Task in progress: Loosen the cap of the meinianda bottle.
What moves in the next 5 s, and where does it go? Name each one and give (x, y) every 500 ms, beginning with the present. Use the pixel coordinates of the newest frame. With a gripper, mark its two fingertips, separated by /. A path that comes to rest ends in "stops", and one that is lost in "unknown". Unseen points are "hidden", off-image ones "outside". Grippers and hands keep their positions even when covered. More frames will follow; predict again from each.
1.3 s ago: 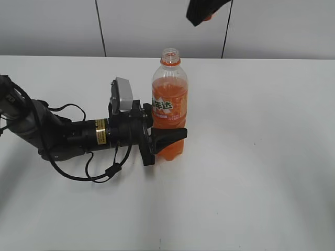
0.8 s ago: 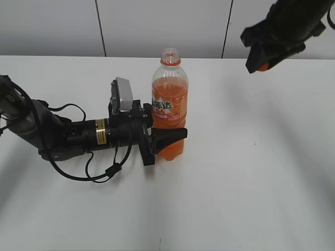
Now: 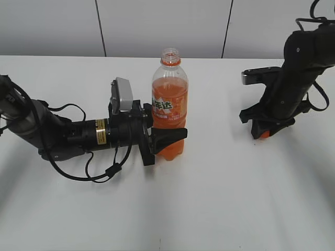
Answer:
robot's left gripper: (183, 121)/(188, 134) (183, 121)/(188, 134) (183, 121)/(188, 134) (180, 129)/(187, 146) (183, 99)/(191, 115) (184, 63)/(193, 79) (175, 6)/(187, 16) outside (3, 25)/(32, 19) outside/(25, 102) outside/(27, 89)
robot's right gripper: (257, 137)/(268, 135) (251, 141)/(272, 137) (250, 142)/(274, 137) (250, 142)/(274, 137) (250, 143)/(274, 137) (250, 143)/(274, 137) (252, 126)/(276, 121) (263, 107)/(290, 103) (275, 111)/(303, 108) (285, 112)/(314, 109) (303, 114)/(333, 113)

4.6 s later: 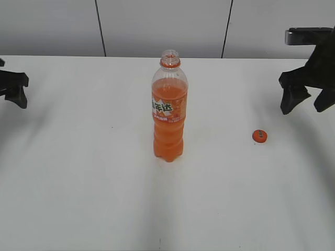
robot's left gripper: outside/(25, 101) outside/(27, 89) outside/(4, 56) outside outside stops
robot's right gripper: (286, 112)/(315, 110) (303, 114)/(333, 113) (323, 89)/outside outside outside outside stops

